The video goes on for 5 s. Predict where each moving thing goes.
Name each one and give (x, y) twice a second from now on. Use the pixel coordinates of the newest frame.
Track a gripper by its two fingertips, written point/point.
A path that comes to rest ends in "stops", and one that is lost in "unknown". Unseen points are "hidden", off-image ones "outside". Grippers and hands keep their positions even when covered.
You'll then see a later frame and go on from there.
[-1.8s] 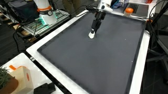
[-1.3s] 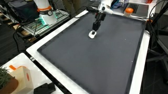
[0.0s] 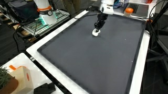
crumpled white cloth: (96, 32) (96, 32) (96, 29) (96, 28) (97, 27) (98, 26) (95, 27) (96, 26) (97, 27) (97, 30) (97, 31)
gripper: (97, 33)/(97, 32) (97, 33)/(98, 32) (97, 31)/(101, 28) (96, 30)/(101, 26) (96, 32)/(101, 28) (98, 27)/(102, 23) (95, 28)/(99, 23) (97, 27)/(100, 21) (97, 27)/(100, 20) (98, 30)/(102, 24) (97, 33)/(102, 28)

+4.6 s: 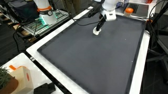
gripper: (98, 31)/(102, 25) (96, 34)/(102, 29) (100, 31)/(104, 28) (100, 29)/(104, 24) (98, 34)/(103, 28) (98, 35)/(103, 30) (99, 30)/(103, 28) (94, 35)/(96, 35) (95, 33)/(99, 31) (98, 32)/(103, 27) (99, 33)/(103, 26)

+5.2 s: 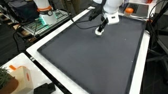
crumpled white cloth: (99, 31) (99, 25) (99, 27) (100, 28) (100, 32) (100, 35) (99, 31) (99, 28) (98, 28) (97, 29) (100, 30)
gripper: (100, 32)/(104, 25) (100, 25)/(104, 15) (99, 26)/(104, 17) (100, 28)/(105, 18) (101, 32)/(107, 23) (102, 37)/(108, 28) (99, 36)/(103, 27) (100, 29)/(102, 20) (99, 30)/(101, 21) (97, 29)/(100, 21) (100, 33)/(103, 25)

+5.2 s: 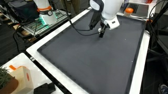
crumpled white cloth: (101, 31) (104, 36) (105, 37) stops
gripper: (101, 36)/(103, 28) (101, 36)/(102, 29) (96, 31)/(97, 25) (103, 28)/(106, 23) (103, 17)/(107, 15) (107, 16)/(110, 13) (102, 17)/(106, 13) (104, 24)/(111, 18) (110, 30)/(116, 24) (107, 35)/(112, 30) (106, 34)/(111, 30)

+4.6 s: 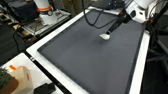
gripper: (107, 34)/(112, 30) (106, 35)/(111, 31) (105, 38)/(109, 34) (104, 37)/(108, 34) (106, 35)/(111, 32) (109, 31)/(115, 27) (108, 31)/(114, 28) (107, 34)/(116, 30) (101, 26)/(109, 21) (105, 32)/(112, 26) (101, 37)/(108, 31)

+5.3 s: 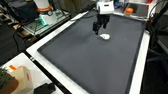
gripper: (97, 34)/(104, 29) (101, 34)/(107, 28) (103, 35)/(110, 29) (104, 35)/(111, 28) (107, 36)/(114, 29) (107, 34)/(115, 27) (110, 32)/(117, 25) (108, 33)/(114, 26) (104, 34)/(110, 28) (104, 34)/(110, 28) (99, 37)/(105, 31)

